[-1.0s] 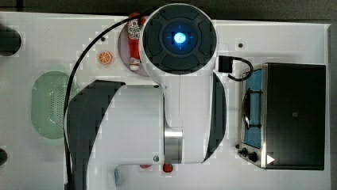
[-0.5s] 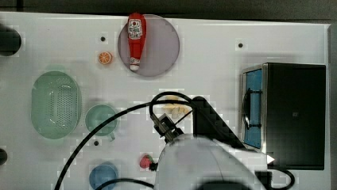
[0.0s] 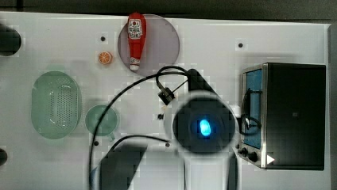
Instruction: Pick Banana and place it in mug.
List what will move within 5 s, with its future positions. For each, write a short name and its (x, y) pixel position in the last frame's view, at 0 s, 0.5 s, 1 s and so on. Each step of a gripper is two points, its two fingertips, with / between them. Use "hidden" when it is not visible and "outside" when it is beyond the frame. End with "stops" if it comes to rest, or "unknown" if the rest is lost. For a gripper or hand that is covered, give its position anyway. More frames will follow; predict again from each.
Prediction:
peeled yellow banana: (176, 108) hidden hidden hidden hidden hidden hidden (184, 101) stops
gripper: (192, 128)/(170, 102) (185, 133)/(166, 117) (183, 118)/(164, 105) (182, 122)/(165, 111) (177, 117)/(168, 111) (180, 113)/(171, 107) (184, 117)/(172, 109) (186, 122)/(172, 113) (144, 127)/(131, 118) (96, 133)/(85, 125) (86, 129)/(76, 120)

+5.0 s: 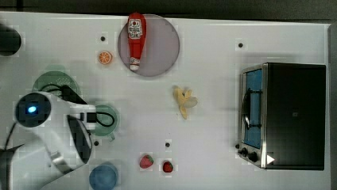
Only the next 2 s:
gripper: (84, 128)/(75, 119) (106, 129)/(97, 121) (104, 121)/(87, 104) (112, 128)/(95, 109) (114, 121)/(93, 92)

